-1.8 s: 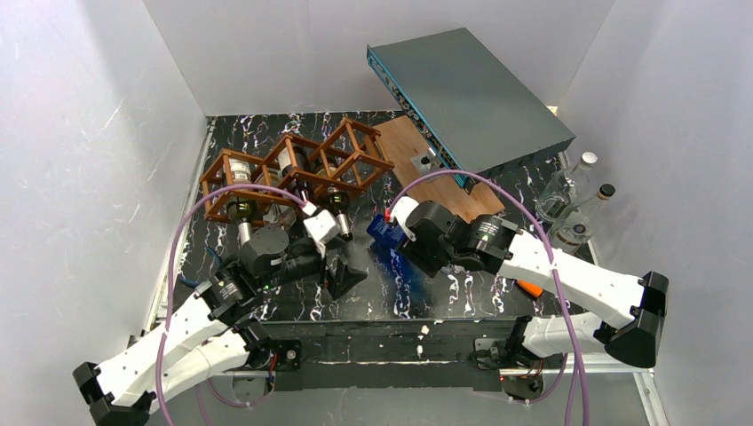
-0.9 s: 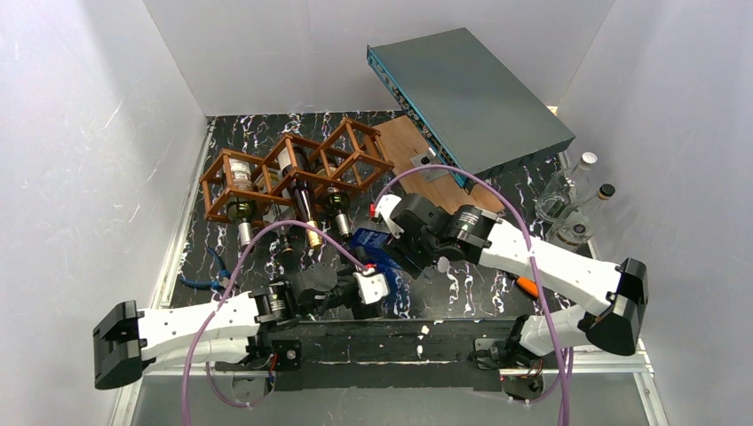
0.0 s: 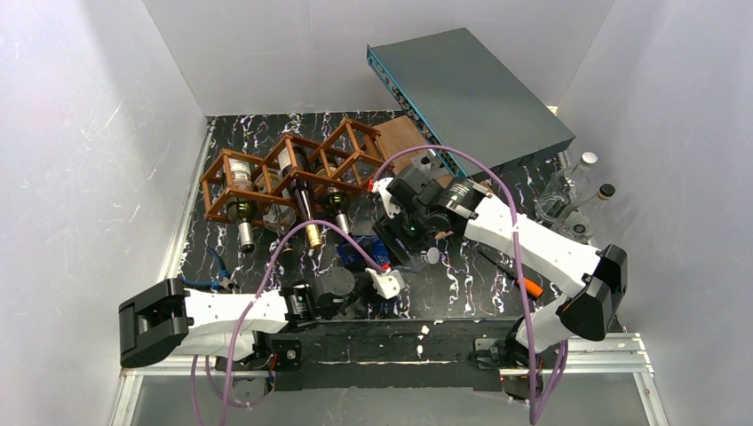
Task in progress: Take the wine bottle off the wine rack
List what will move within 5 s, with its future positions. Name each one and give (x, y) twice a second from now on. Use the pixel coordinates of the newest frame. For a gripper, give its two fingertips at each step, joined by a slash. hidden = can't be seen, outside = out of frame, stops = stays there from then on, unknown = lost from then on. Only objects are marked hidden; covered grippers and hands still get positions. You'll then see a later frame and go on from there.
blue glass bottle: (381, 253) (380, 252) (379, 252) (379, 253) (379, 253) (378, 253) (373, 255) (369, 257) (366, 259) (368, 260) (382, 245)
left gripper: (386, 278)/(387, 306) (387, 275)/(389, 303) (385, 274)/(388, 302) (377, 271)/(385, 299) (367, 266)/(381, 293) (357, 262)/(375, 290) (350, 263)/(371, 290) (347, 265)/(369, 290) (346, 267)/(369, 292) (349, 272)/(369, 302) (359, 276)/(362, 307)
right gripper: (386, 244)/(404, 266) (387, 240)/(406, 262) (382, 235)/(402, 259) (374, 221)/(395, 247) (375, 205)/(398, 230) (381, 203)/(407, 224) (379, 223)/(407, 241) (375, 235)/(401, 251) (368, 241)/(391, 255) (367, 237)/(390, 252) (376, 220)/(398, 235)

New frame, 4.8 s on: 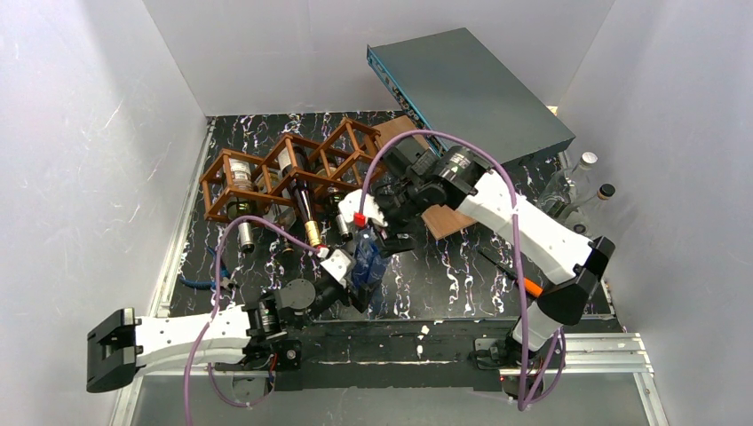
blue glass bottle: (369, 260) (396, 228) (395, 198) (393, 191) stops
left gripper: (351, 275)/(368, 308) (369, 277)/(355, 306) (343, 279)/(328, 308) (337, 274)/(322, 305) (334, 272)/(320, 302) (334, 268)/(319, 299) (333, 258)/(319, 288) (330, 238)/(321, 268) (327, 218)/(323, 248) (321, 204)/(323, 231) (310, 203)/(323, 220)
right gripper: (367, 234)/(389, 249) (385, 205)/(409, 218) (379, 167)/(403, 183) (375, 155)/(399, 174) (373, 149)/(398, 171) (372, 145)/(398, 172) (380, 152)/(403, 184) (400, 176)/(418, 212) (420, 200)/(432, 239) (435, 220)/(441, 261) (441, 232)/(442, 274)

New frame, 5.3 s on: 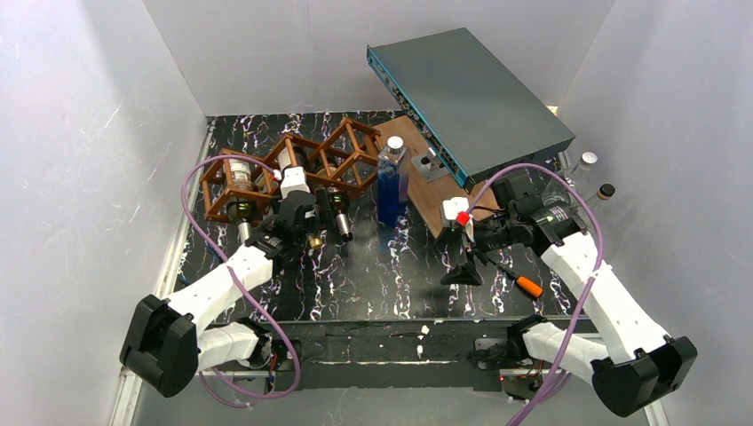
dark wine bottle with gold cap: (299, 189) (299, 189) (299, 189) (299, 190) (299, 191) (300, 192) (300, 194) (301, 195) (302, 199) (302, 206) (302, 213)
left gripper: (304, 202)/(322, 213) (298, 204)/(320, 210) (296, 205)/(318, 208) (296, 207)/(316, 207) (297, 209)/(317, 207) (298, 212)/(318, 209) (300, 215)/(319, 214) (302, 219)/(321, 219) (304, 224)/(322, 224) (301, 234)/(320, 235) (298, 243)/(318, 245)

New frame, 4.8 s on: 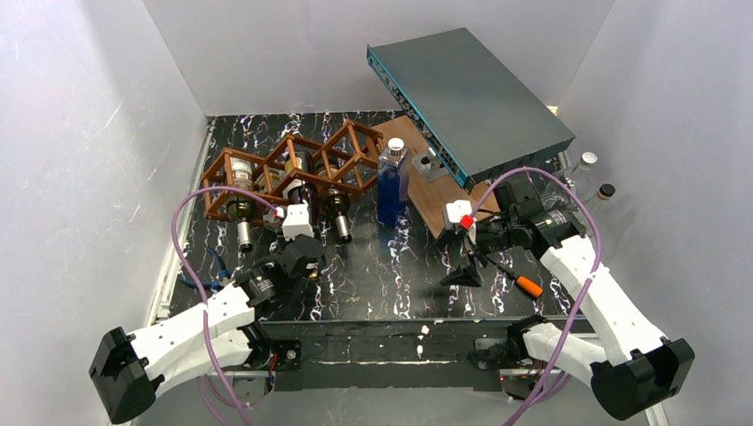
dark wine bottle with gold cap: (302, 209) (302, 216) (302, 222) (302, 226) (301, 231) stops
left gripper: (299, 240)/(319, 241) (296, 247)/(316, 248) (294, 253)/(314, 255) (292, 258)/(312, 261) (289, 265)/(310, 269) (287, 268)/(307, 273) stops
right gripper: (445, 240)/(441, 282) (445, 240)/(441, 282) (445, 240)/(441, 282) (445, 240)/(441, 282) (445, 240)/(441, 282) (445, 240)/(441, 282) (445, 241)/(441, 284) (406, 246)/(410, 282) (367, 250)/(378, 281) (318, 219)/(338, 248) (303, 198)/(311, 231)

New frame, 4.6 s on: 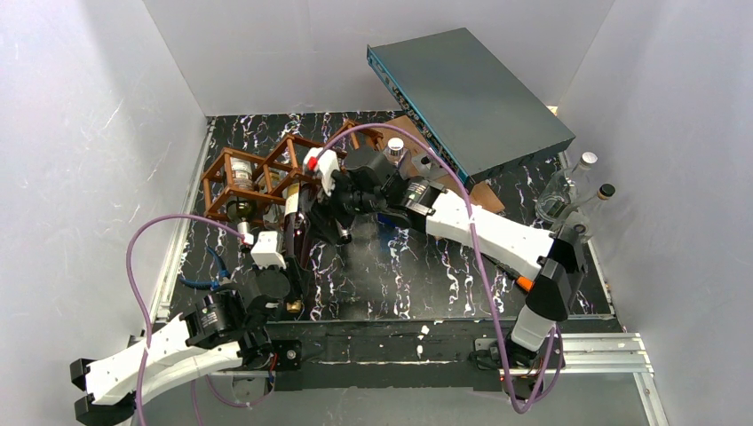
dark wine bottle with gold cap: (298, 235) (298, 235) (298, 235) (298, 235) (297, 236) (297, 237) (298, 240) (298, 244) (300, 244) (302, 247) (303, 250)
left gripper: (284, 271)/(304, 275) (284, 271)/(304, 275) (284, 270)/(304, 275) (284, 270)/(304, 275) (283, 269)/(303, 276) (281, 269)/(302, 277) (282, 269)/(304, 279) (282, 271)/(304, 282) (283, 272)/(306, 283) (286, 274)/(309, 286) (287, 277)/(311, 289)
right gripper: (308, 213)/(331, 241) (302, 195)/(306, 228) (300, 188)/(294, 222) (299, 188)/(289, 220) (299, 188)/(285, 218) (299, 189)/(285, 219) (302, 192)/(287, 222) (302, 197)/(288, 226) (303, 197)/(289, 227) (306, 201)/(290, 231) (308, 204)/(292, 235)

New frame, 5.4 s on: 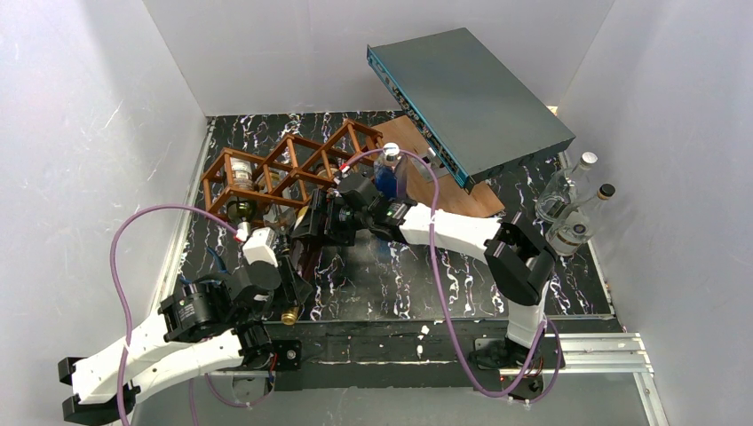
blue glass bottle: (389, 188) (392, 189) (393, 190) (392, 191) (393, 191) (400, 189) (400, 189) (403, 189) stops
dark wine bottle with gold cap: (305, 252) (307, 256) (307, 257) (307, 260) (305, 263) (298, 277) (298, 277) (298, 276) (300, 275) stops
left gripper: (288, 279)/(312, 291) (289, 281)/(313, 293) (289, 283)/(313, 295) (287, 286)/(310, 298) (284, 290)/(306, 302) (277, 299)/(296, 308) (277, 299)/(296, 308) (277, 298)/(297, 308) (279, 298)/(299, 307) stops
right gripper: (309, 206)/(293, 237) (314, 211)/(298, 240) (316, 212)/(299, 242) (318, 214)/(300, 244) (320, 216)/(302, 245) (327, 207)/(308, 238) (326, 207)/(307, 239) (323, 203)/(302, 236) (320, 197)/(299, 229) (323, 190)/(302, 221) (326, 183)/(305, 214)

